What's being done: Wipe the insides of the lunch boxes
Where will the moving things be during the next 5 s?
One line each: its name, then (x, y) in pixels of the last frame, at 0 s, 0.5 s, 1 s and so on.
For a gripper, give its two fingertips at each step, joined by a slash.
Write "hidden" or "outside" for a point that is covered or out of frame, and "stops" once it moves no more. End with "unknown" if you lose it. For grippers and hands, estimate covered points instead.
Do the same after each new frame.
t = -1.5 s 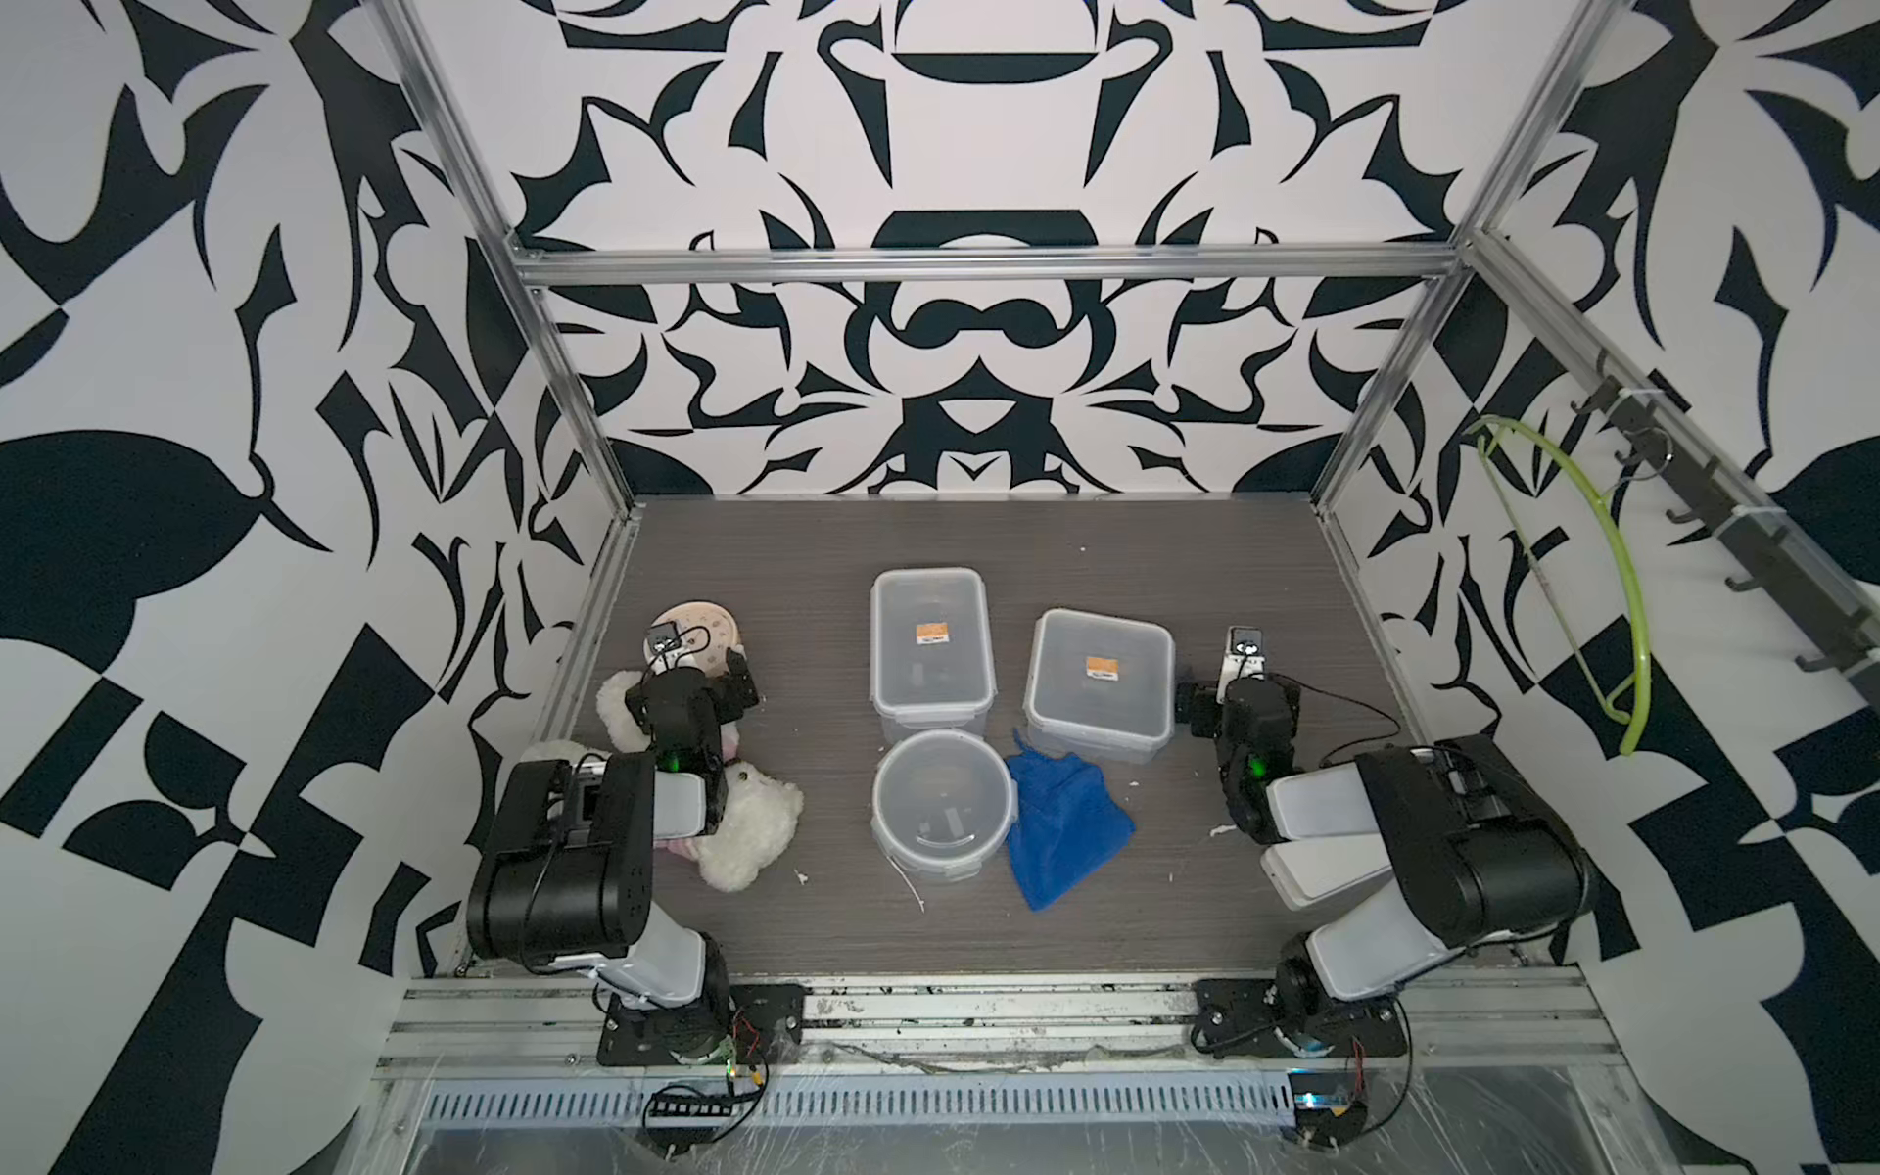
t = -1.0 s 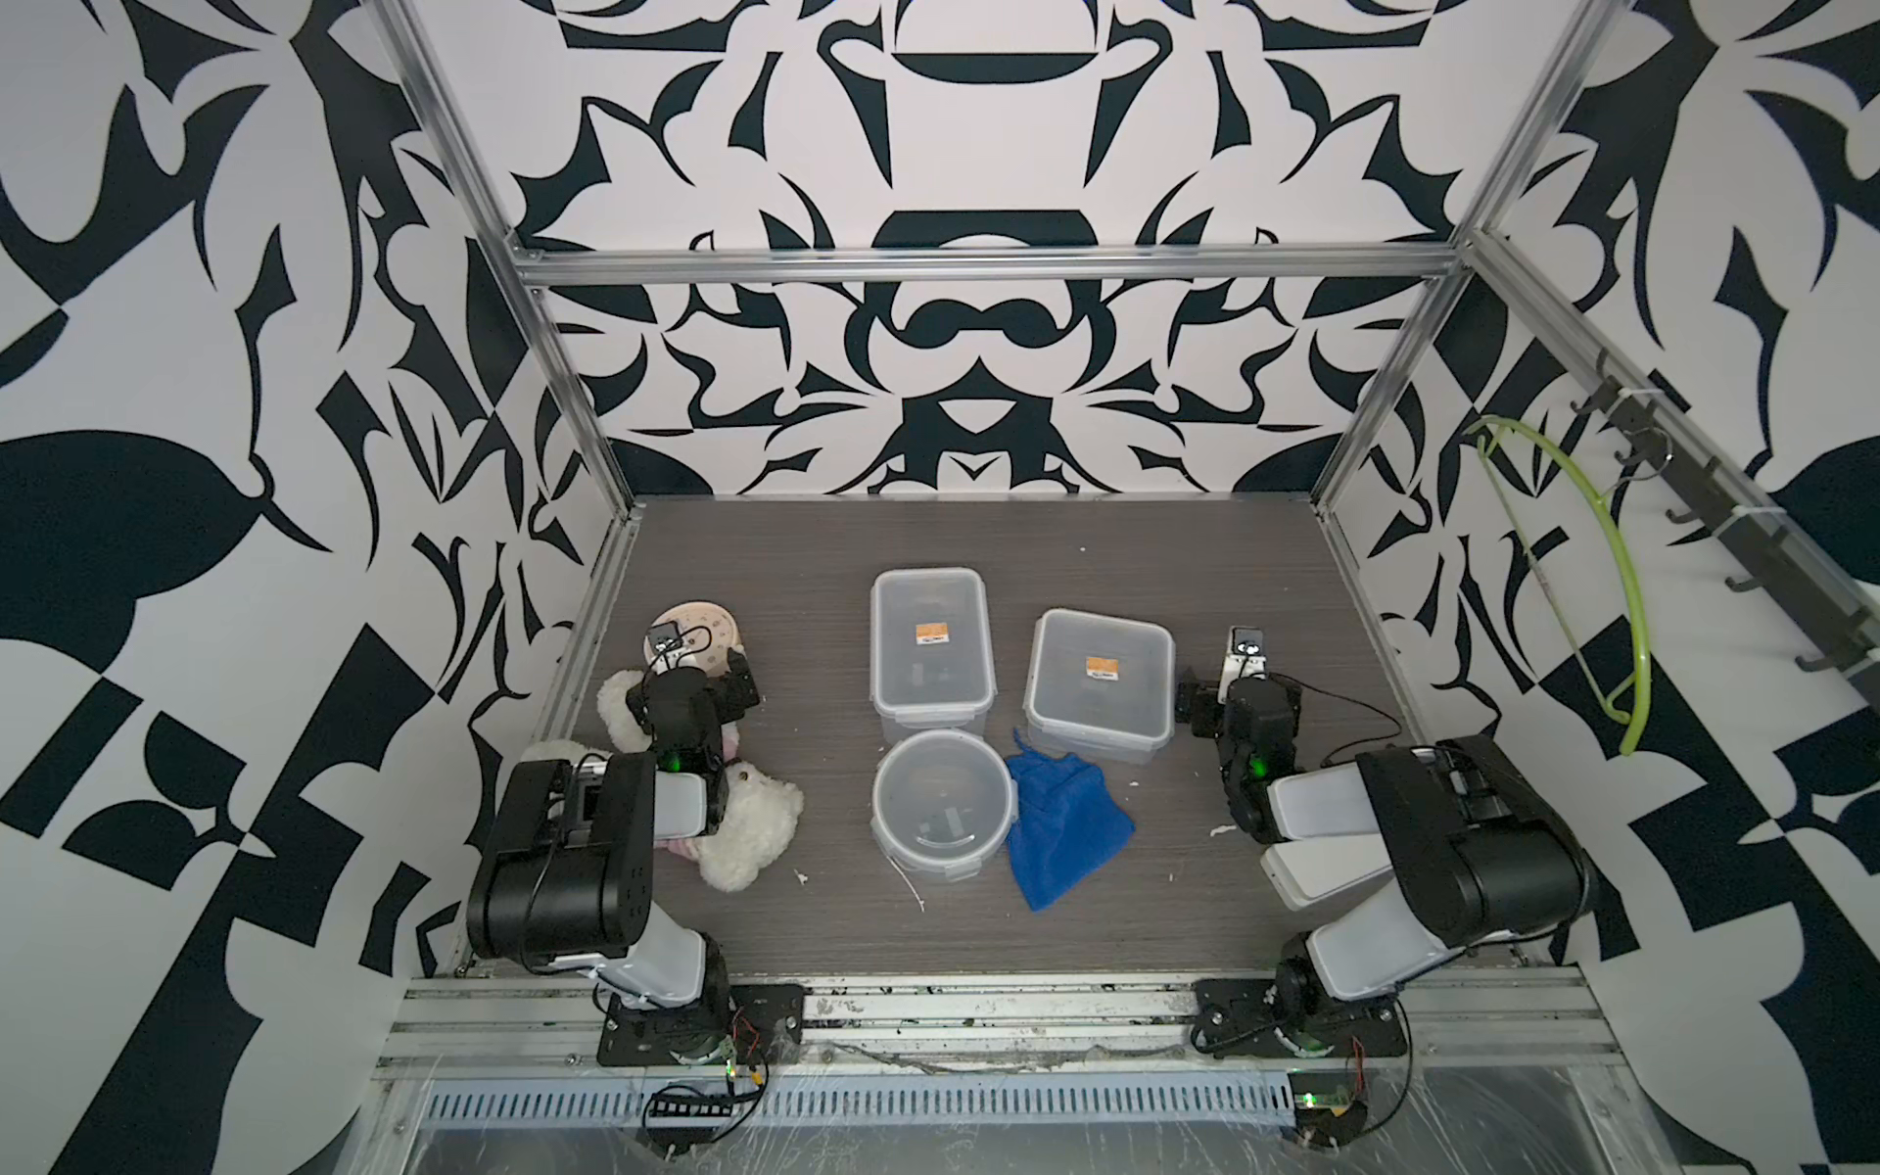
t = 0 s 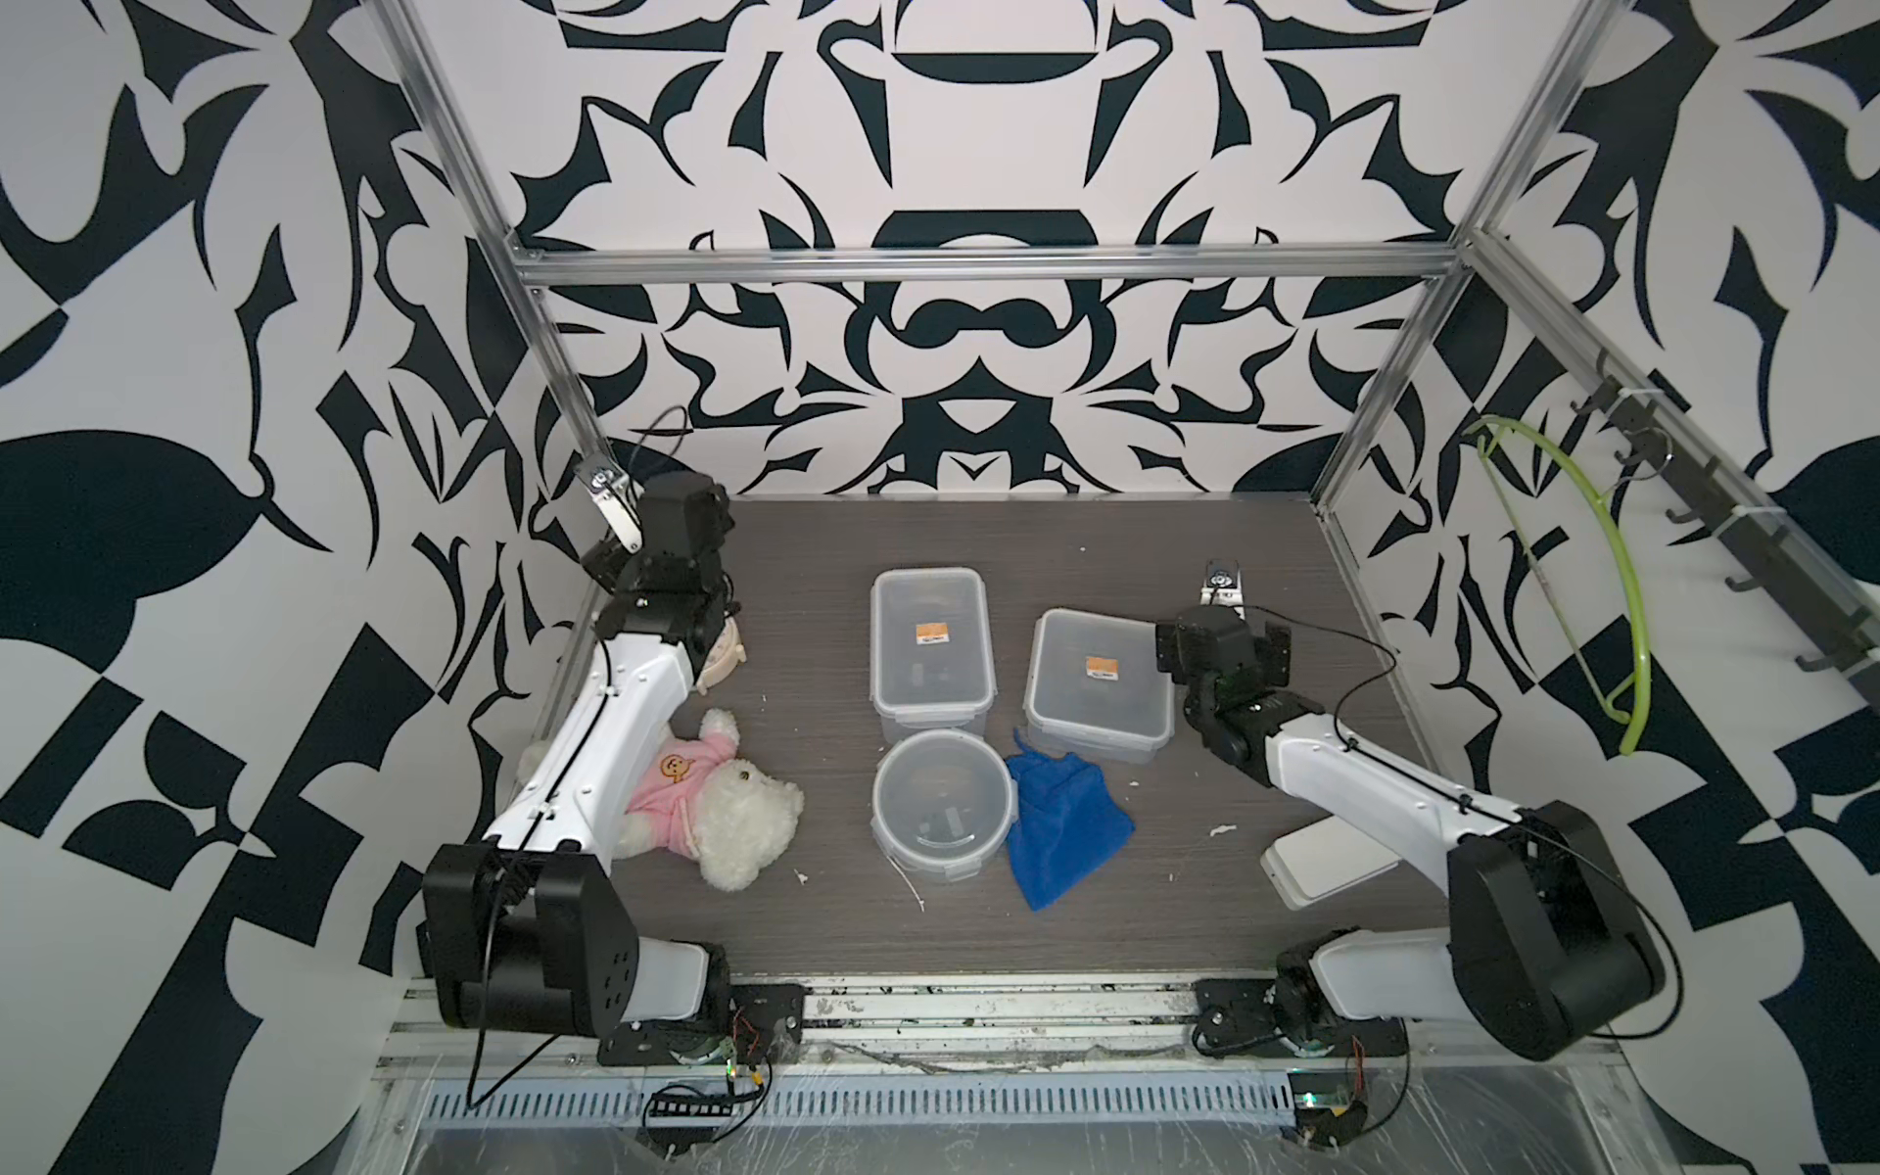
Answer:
rectangular clear lunch box: (931, 652) (931, 652) (931, 652) (931, 652) (931, 652) (954, 650) (992, 640) (966, 623) (920, 587) (922, 587) (963, 590)
square clear lunch box: (1099, 684) (1099, 684) (1099, 684) (1190, 672) (1234, 667) stops
robot's left gripper: (606, 542)/(675, 489) (660, 525)/(712, 488) (732, 527)/(777, 494) (758, 552)/(802, 517) (808, 609)/(848, 573) (892, 633)/(935, 600) (983, 551)/(1026, 520) (847, 546)/(888, 509) (808, 543)/(853, 507) (822, 549)/(859, 515) (880, 575)/(914, 538)
robot's right gripper: (1185, 622)/(1268, 627) (1064, 649)/(1067, 648) (1014, 701)/(1017, 700) (1108, 648)/(1110, 648) (1110, 631)/(1112, 631) (1073, 649)/(1075, 649) (1076, 653)/(1078, 653) (978, 712)/(980, 711) (931, 637)/(933, 636) (1002, 595)/(1013, 593) (1051, 573)/(1081, 580)

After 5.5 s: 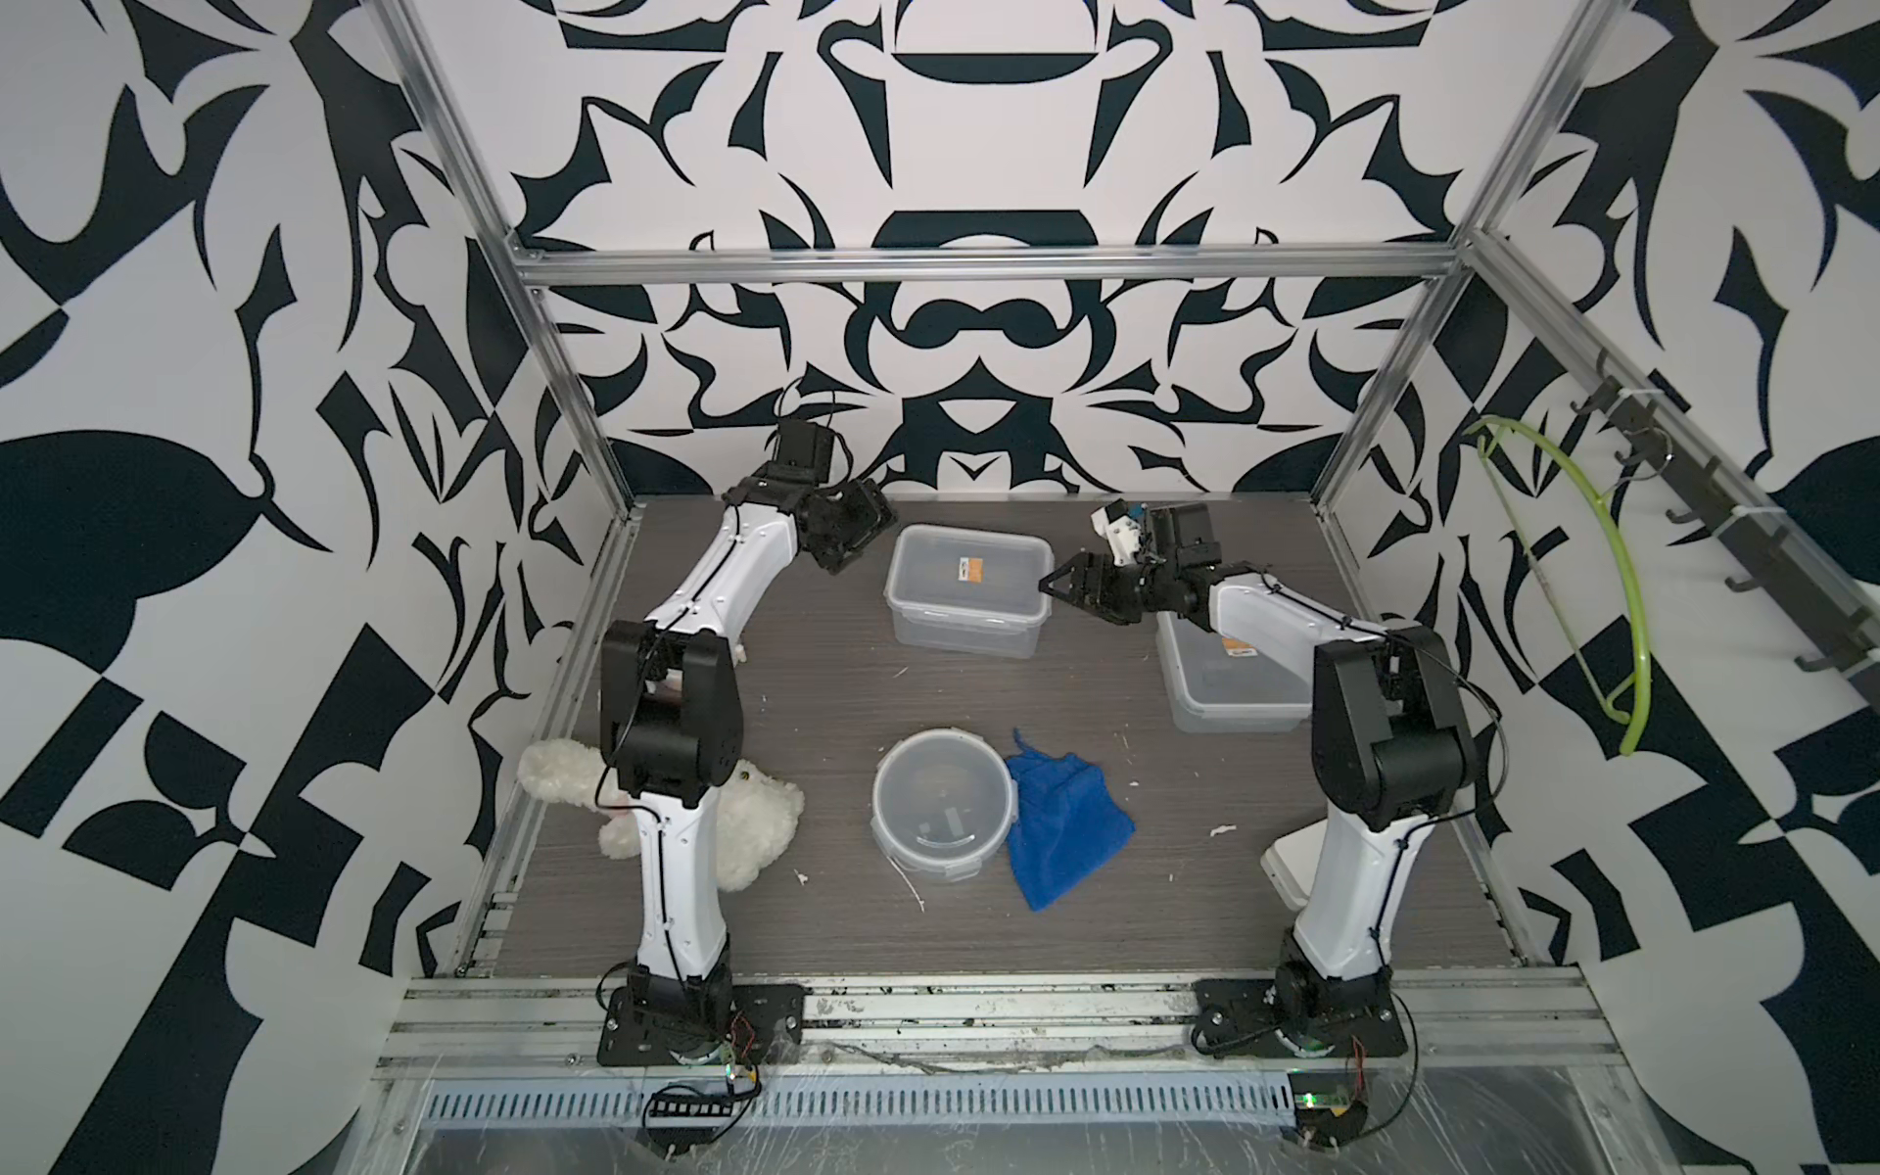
rectangular clear lunch box: (969, 590) (969, 590) (967, 589) (957, 582) stops
robot's left gripper: (864, 547)/(900, 515) (935, 541)/(950, 525) (955, 562)/(966, 547) (924, 547)/(933, 532) (927, 544)/(936, 530) (924, 532)/(932, 519) (930, 541)/(938, 528) (932, 541)/(941, 529) stops
robot's right gripper: (1043, 584)/(1071, 598) (1034, 581)/(1051, 596) (1023, 567)/(1035, 582) (1008, 553)/(1015, 568) (1011, 554)/(1021, 565) (999, 539)/(1017, 547) (1014, 552)/(1028, 557) (1023, 582)/(1046, 596) (1082, 644)/(1086, 646) (1145, 648)/(1148, 649) (1035, 564)/(1062, 584)

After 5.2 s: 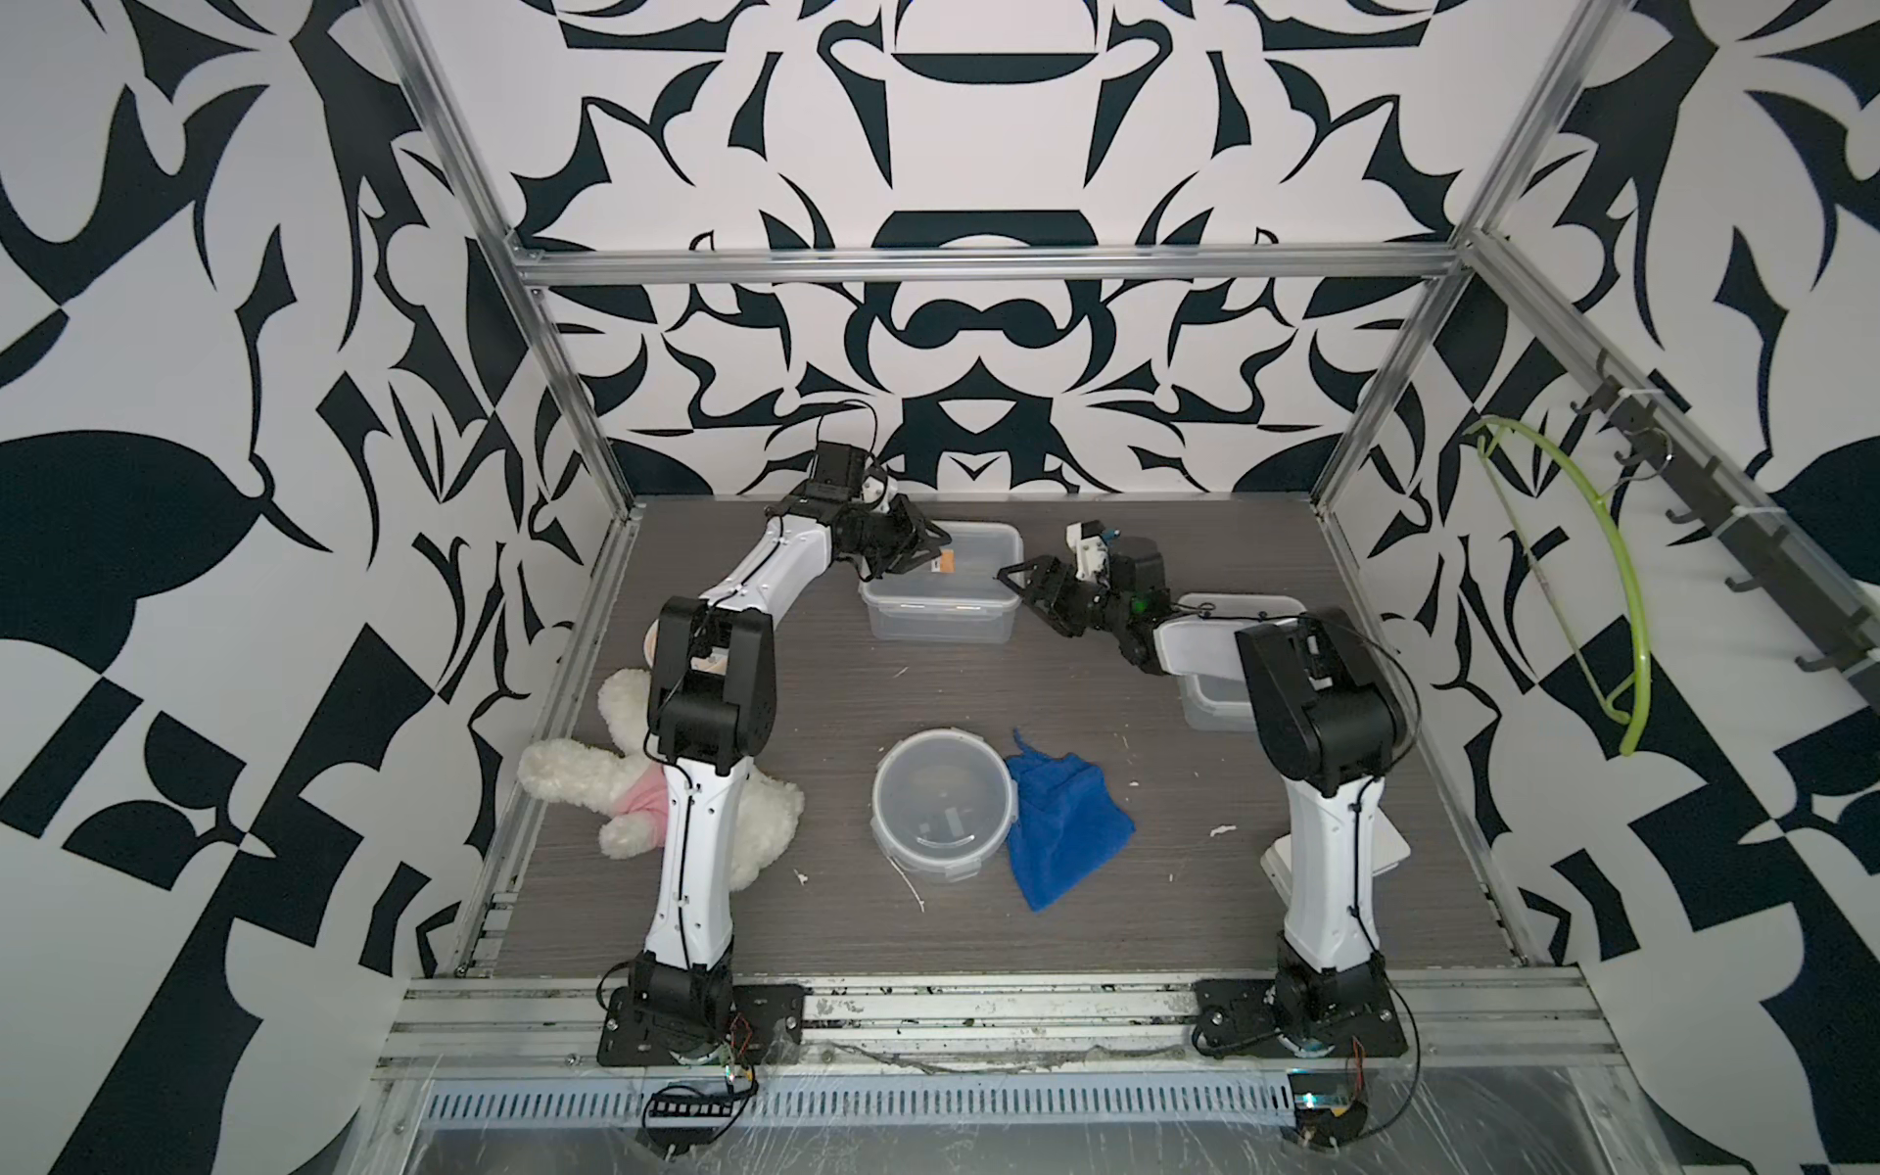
rectangular clear lunch box: (943, 582) (943, 582) (943, 582) (940, 579) (937, 579) (937, 579) (951, 578) (1005, 576) stops
robot's left gripper: (940, 553)/(950, 541) (942, 553)/(951, 542) (947, 552)/(955, 542) (949, 550)/(956, 540) (947, 543)/(957, 531) (844, 510)/(871, 477) (858, 568)/(880, 533) (920, 567)/(938, 531) (929, 575)/(939, 539) (932, 554)/(932, 532) (916, 572)/(922, 538)
robot's right gripper: (1004, 573)/(1028, 597) (1010, 565)/(1015, 580) (1012, 564)/(1017, 577) (1006, 558)/(1023, 567) (1032, 606)/(1033, 607) (1009, 547)/(1016, 546) (967, 560)/(976, 558) (1007, 553)/(1017, 553) stops

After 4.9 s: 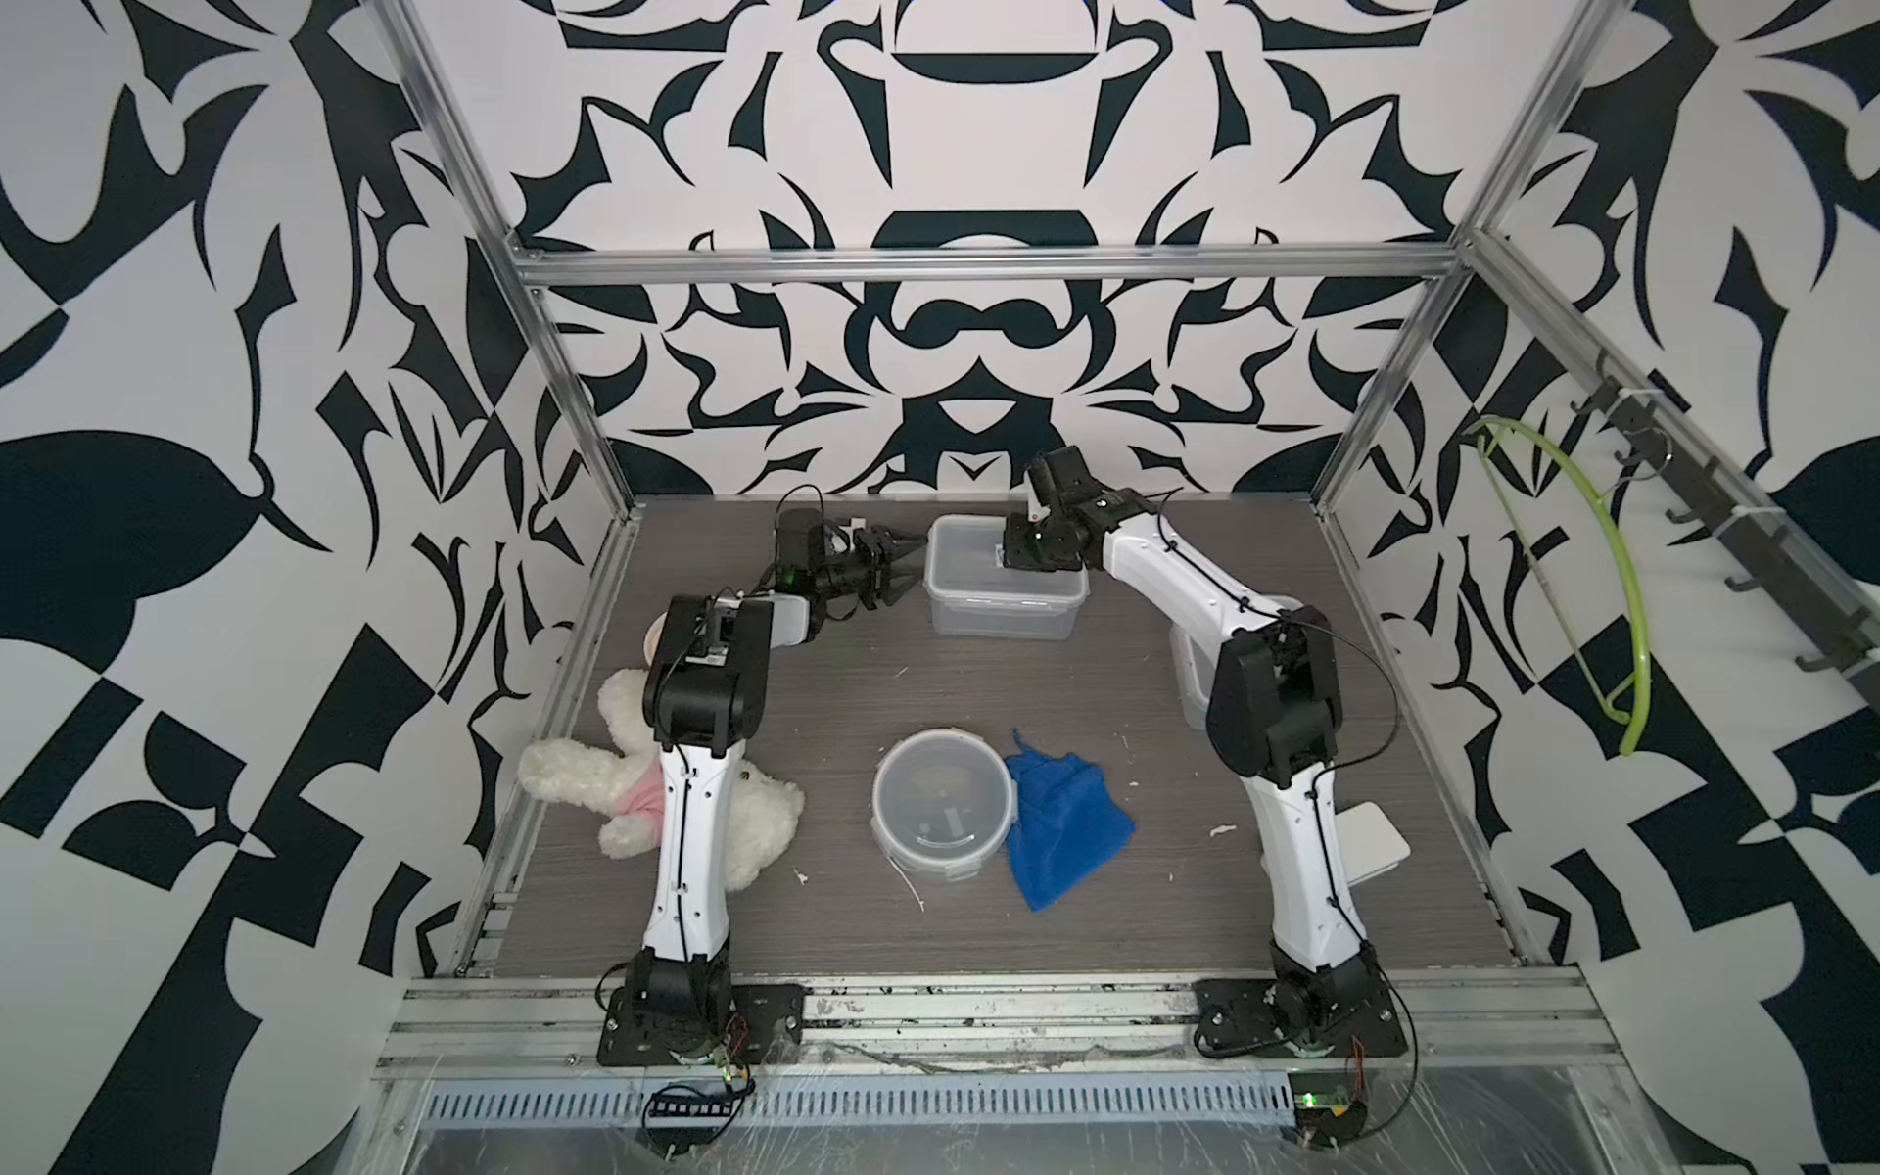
rectangular clear lunch box: (1007, 576) (1005, 576) (1011, 573) (1023, 568) (1028, 567) (955, 558) (934, 564) (900, 573) (894, 572) stops
robot's left gripper: (923, 569)/(926, 538) (895, 459)/(915, 429) (954, 540)/(975, 514) (930, 599)/(951, 573) (907, 489)/(932, 463) (905, 481)/(933, 456) (893, 514)/(924, 488) (885, 514)/(913, 490) (882, 550)/(905, 533) (885, 551)/(904, 537) (896, 543)/(912, 530)
robot's right gripper: (1012, 554)/(1016, 554) (1069, 579)/(1071, 579) (1076, 626)/(1078, 625) (1100, 567)/(1102, 567) (1102, 549)/(1114, 557) (1005, 542)/(1016, 551) (1003, 570)/(1013, 585) (985, 590)/(994, 604) (938, 569)/(944, 582) (937, 563)/(940, 574) (932, 549)/(936, 561)

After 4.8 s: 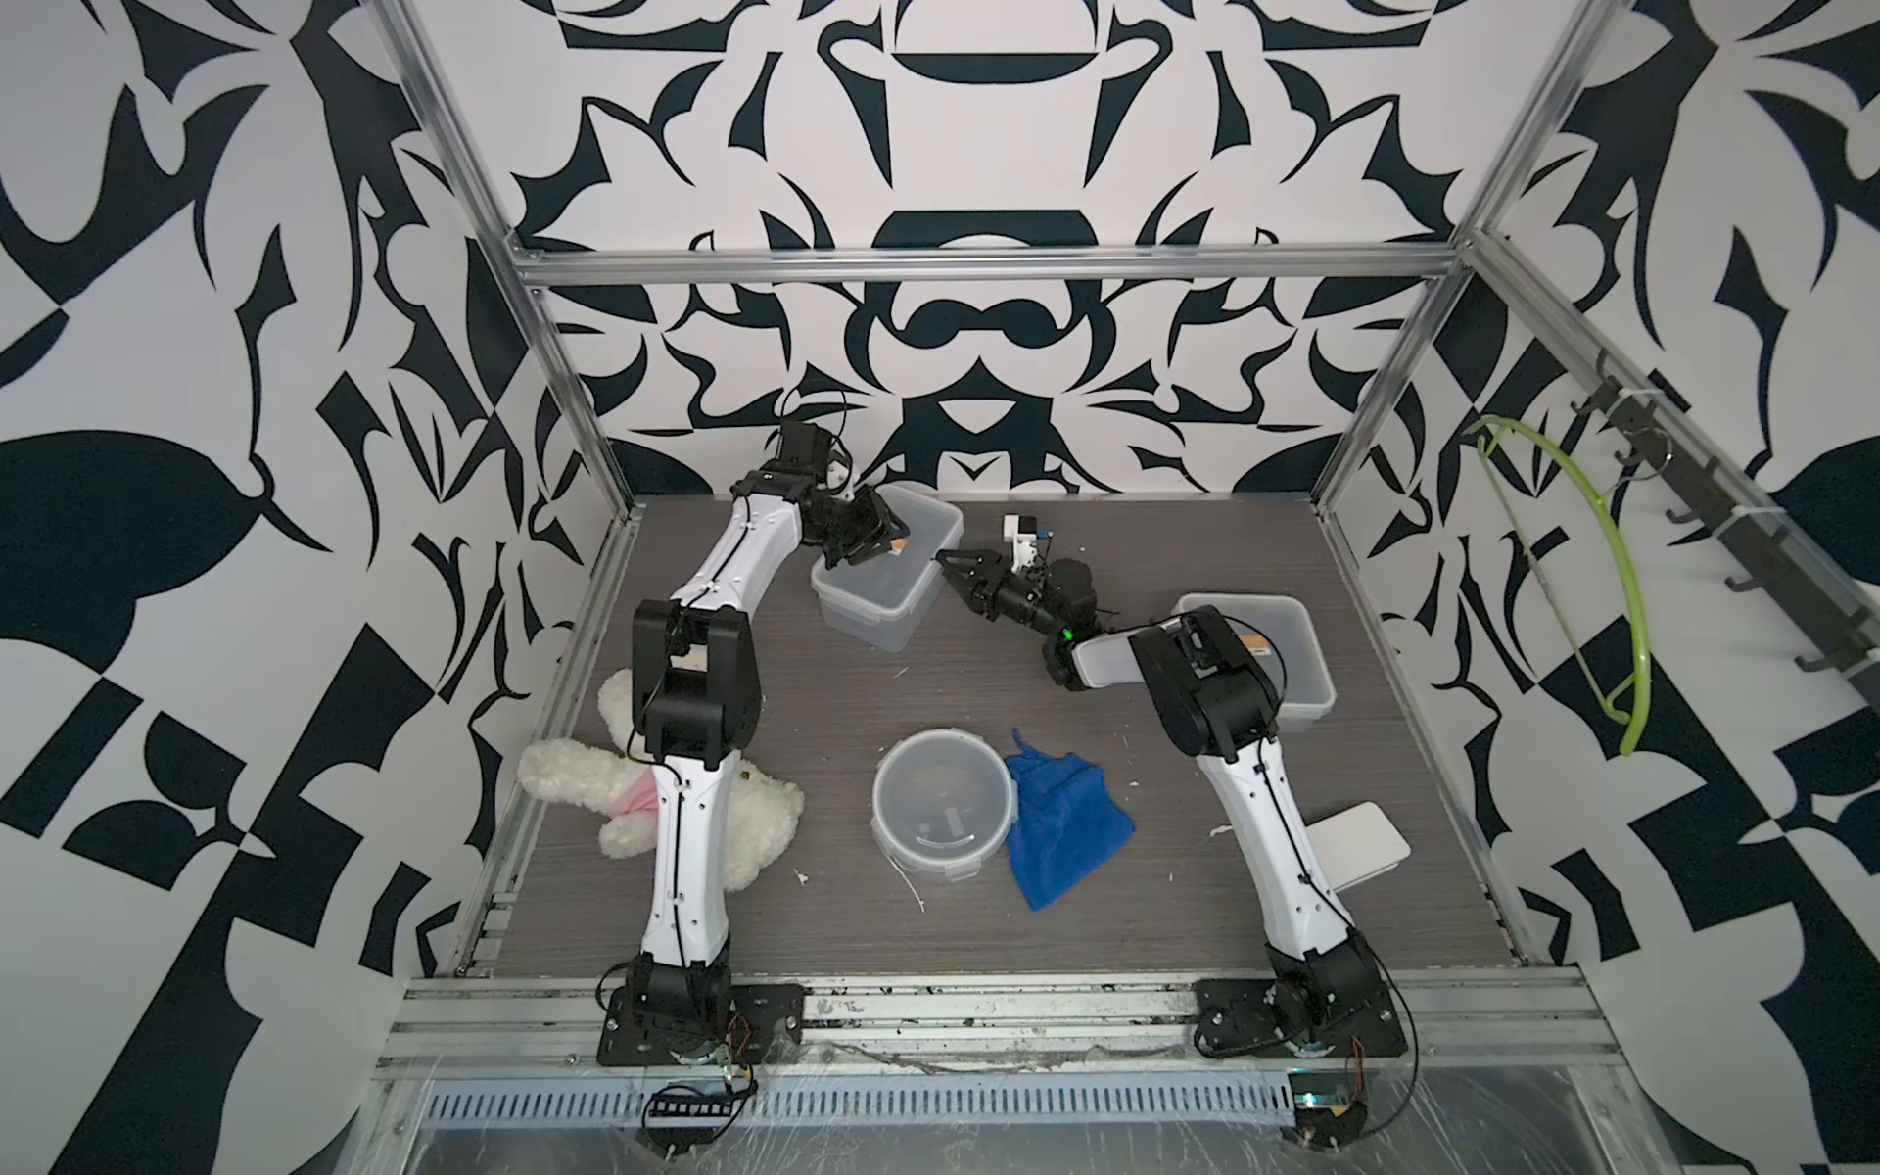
rectangular clear lunch box: (887, 567) (879, 562) (878, 561) (878, 561) (891, 562) (906, 563) (920, 564) (927, 562) (930, 558) (933, 560) (988, 566)
robot's left gripper: (891, 547)/(908, 534) (901, 539)/(916, 527) (909, 538)/(923, 526) (913, 537)/(925, 524) (815, 490)/(844, 461) (835, 549)/(866, 520) (873, 560)/(900, 535) (882, 556)/(908, 533) (883, 552)/(908, 530) (888, 554)/(913, 531) (944, 565)/(971, 538)
robot's right gripper: (936, 555)/(939, 566) (926, 542)/(930, 554) (925, 542)/(931, 555) (936, 565)/(937, 566) (952, 549)/(969, 562) (945, 532)/(964, 551) (968, 543)/(981, 565) (976, 539)/(977, 556) (987, 536)/(987, 538) (988, 548)/(1003, 571) (1044, 556)/(1066, 565)

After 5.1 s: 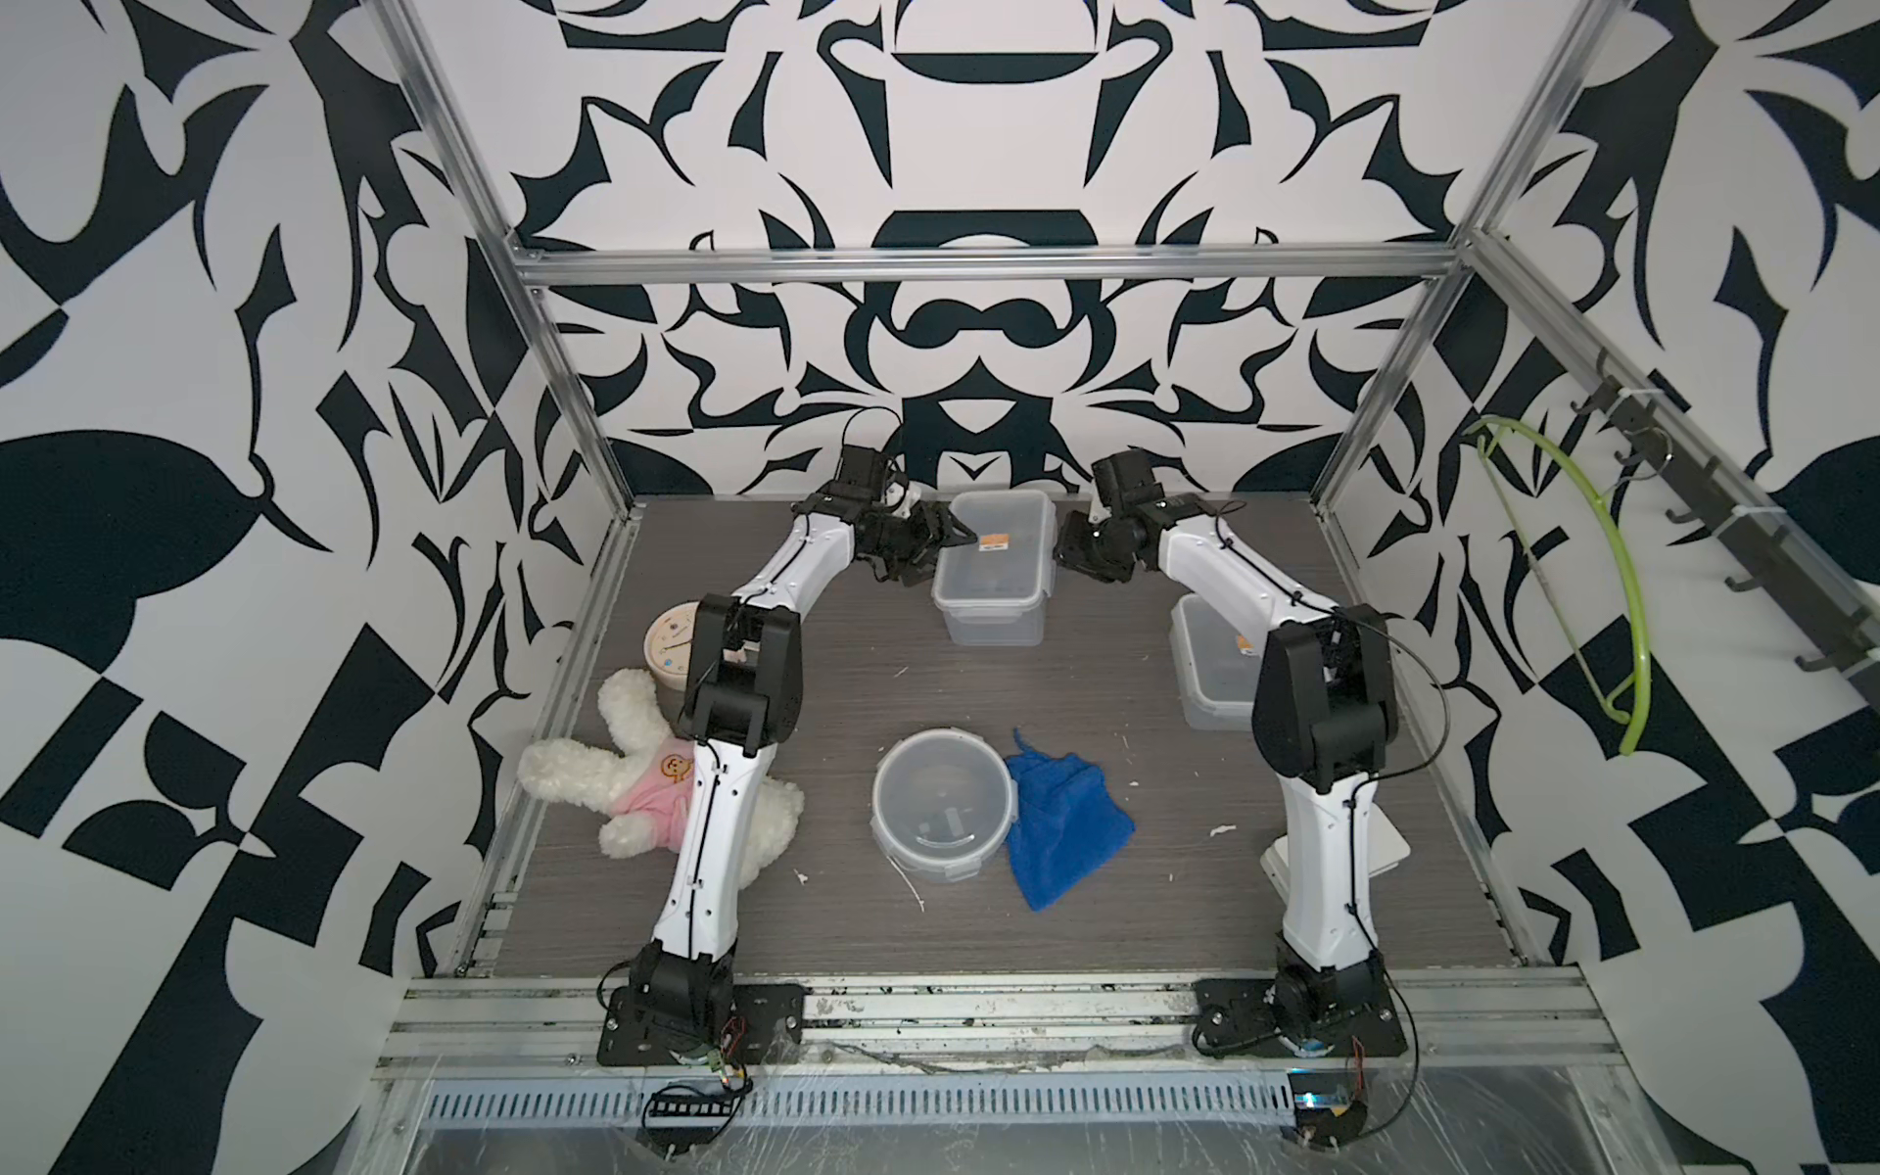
rectangular clear lunch box: (996, 567) (1005, 564) (1018, 583) (1025, 585) (1031, 587) (1041, 586) (1044, 586) (1036, 589) (1022, 593) (1008, 598) (986, 611)
robot's left gripper: (951, 566)/(978, 538) (962, 563)/(987, 532) (968, 576)/(994, 548) (970, 574)/(999, 541) (976, 600)/(998, 565) (986, 589)/(997, 565) (988, 589)/(998, 570) (988, 619)/(1015, 583) (918, 542)/(946, 507) (889, 532)/(917, 496) (863, 519)/(890, 484)
robot's right gripper: (1051, 552)/(1073, 560) (1065, 547)/(1100, 554) (1077, 626)/(1116, 636) (1099, 523)/(1123, 529) (1016, 538)/(1021, 539) (1013, 545)/(1015, 545) (1010, 551)/(1012, 552) (1007, 552)/(1009, 553) (1112, 458)/(1114, 458) (1022, 529)/(1024, 530) (976, 544)/(978, 544)

